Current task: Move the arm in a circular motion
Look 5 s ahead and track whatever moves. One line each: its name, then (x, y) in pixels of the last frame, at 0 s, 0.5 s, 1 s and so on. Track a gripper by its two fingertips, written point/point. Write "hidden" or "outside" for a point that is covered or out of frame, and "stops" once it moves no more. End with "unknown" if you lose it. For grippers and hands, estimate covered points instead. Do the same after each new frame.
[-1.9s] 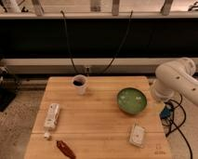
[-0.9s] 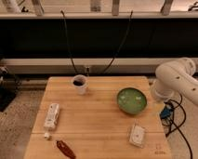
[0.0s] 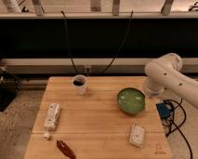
robot's right gripper: (148, 111)/(143, 90) (145, 112)/(140, 90) (144, 111)/(139, 90) (141, 110)/(136, 89) (140, 108)/(134, 87) (135, 107)/(129, 86) (130, 108)/(124, 87) (125, 109)/(118, 88) (127, 109)/(120, 89) stops

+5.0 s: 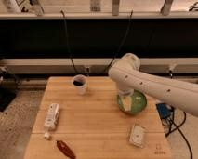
robot's right gripper: (127, 110)/(120, 90) (128, 111)/(121, 91) (128, 111)/(120, 91) (128, 111)/(120, 92) (127, 112)/(120, 92) (127, 112)/(119, 92) (126, 113)/(118, 93) (126, 114)/(118, 94) (127, 115)/(119, 95) (129, 117)/(121, 97) (131, 118)/(124, 98)

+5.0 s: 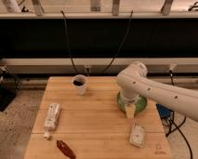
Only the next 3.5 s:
robot's right gripper: (131, 118)/(124, 98) (130, 119)/(125, 99) (134, 119)/(129, 99) (134, 118)/(130, 98) (136, 116)/(133, 96) (138, 114)/(135, 95) (138, 113)/(136, 94) (136, 112)/(134, 93)

